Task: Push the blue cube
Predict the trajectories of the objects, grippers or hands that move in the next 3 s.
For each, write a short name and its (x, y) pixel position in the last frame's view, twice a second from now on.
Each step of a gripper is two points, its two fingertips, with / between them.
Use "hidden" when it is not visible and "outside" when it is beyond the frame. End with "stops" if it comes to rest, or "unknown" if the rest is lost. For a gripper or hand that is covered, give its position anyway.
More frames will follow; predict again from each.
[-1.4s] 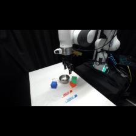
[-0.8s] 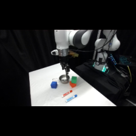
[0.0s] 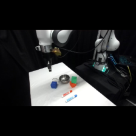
black two-finger robot gripper: (50, 67)/(50, 71) (50, 70)/(50, 75) (50, 72)/(50, 77) (50, 74)/(51, 79) (51, 77)/(51, 81) (51, 70)/(52, 75) (51, 67)/(52, 71)

